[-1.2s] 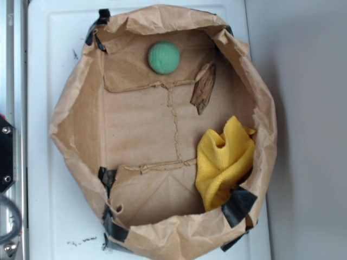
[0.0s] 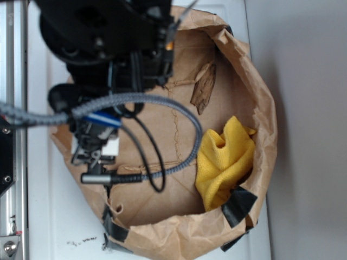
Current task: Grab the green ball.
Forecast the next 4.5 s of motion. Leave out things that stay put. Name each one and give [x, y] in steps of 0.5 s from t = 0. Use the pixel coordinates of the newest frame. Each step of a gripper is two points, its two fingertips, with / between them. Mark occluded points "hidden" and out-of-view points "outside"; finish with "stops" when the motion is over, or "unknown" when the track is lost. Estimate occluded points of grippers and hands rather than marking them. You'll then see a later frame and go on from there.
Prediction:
green ball: hidden hidden hidden hidden hidden hidden [156, 56] hidden hidden [142, 70]
black robot gripper: [95, 81]/[146, 81] [115, 73]/[159, 84] [135, 65]/[173, 86] [142, 59]/[177, 83] [141, 53]/[176, 77] [143, 40]/[180, 64] [147, 31]/[183, 58] [147, 42]/[183, 68] [146, 45]/[184, 70] [144, 37]/[187, 62]

